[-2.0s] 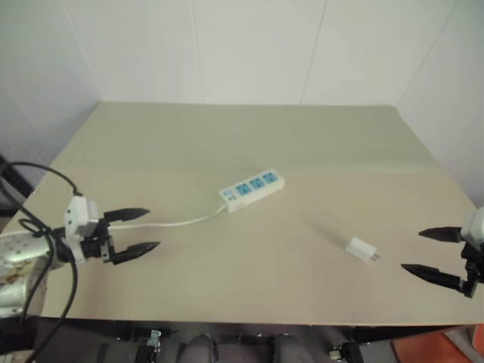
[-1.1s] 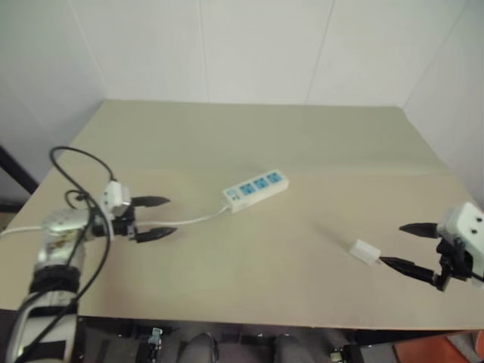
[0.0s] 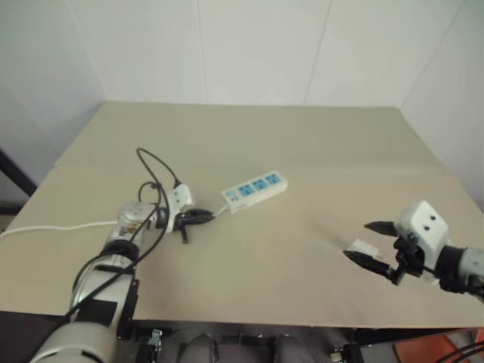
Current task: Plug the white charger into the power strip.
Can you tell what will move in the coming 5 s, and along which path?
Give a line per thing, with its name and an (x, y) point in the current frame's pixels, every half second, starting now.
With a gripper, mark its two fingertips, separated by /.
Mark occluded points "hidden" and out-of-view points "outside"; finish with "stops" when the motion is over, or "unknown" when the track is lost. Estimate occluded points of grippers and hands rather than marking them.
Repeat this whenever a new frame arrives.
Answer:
white power strip with blue sockets: (254, 191) (253, 216) (253, 217) (253, 217) (253, 217) (257, 228) (265, 247) (271, 251) stops
white charger: (365, 251) (365, 251) (365, 251) (365, 251) (365, 251) (365, 251) (365, 251) (365, 251) (365, 251) (366, 251) (343, 234)
left gripper: (213, 213)/(216, 218) (207, 239)/(209, 244) (203, 206)/(215, 237) (220, 207)/(231, 235) (225, 210)/(239, 235) (227, 220)/(238, 245) (234, 233)/(239, 260) (242, 234)/(244, 263) stops
right gripper: (363, 225)/(343, 251) (352, 225)/(333, 250) (346, 223)/(327, 247) (346, 222)/(326, 247) (351, 219)/(330, 244) (353, 219)/(335, 246) (362, 220)/(348, 247) (362, 228)/(352, 256) (358, 232)/(346, 259) (360, 237)/(350, 256) (338, 223)/(329, 235)

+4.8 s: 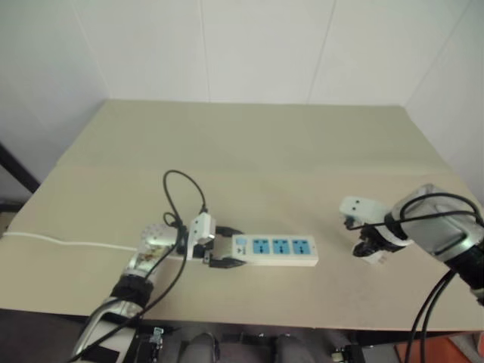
white charger: (368, 252) (306, 207) (280, 211) (262, 227) (260, 233) (262, 235) stops
left gripper: (245, 234)/(247, 262) (244, 232)/(246, 261) (243, 232)/(245, 262) (242, 233)/(244, 262) (243, 233)/(244, 262) (244, 234)/(245, 263) (243, 234)/(244, 263) (242, 234)/(243, 263) (241, 229)/(241, 261) (219, 223)/(216, 258) (186, 226)/(183, 261)
right gripper: (361, 241)/(353, 254) (302, 195)/(294, 207) (276, 199)/(269, 211) (260, 216)/(253, 227) (257, 222)/(250, 233) (259, 224)/(253, 236) (258, 225)/(253, 238) (261, 222)/(255, 242) (268, 215)/(262, 245) (300, 217)/(296, 250) (355, 227)/(354, 265)

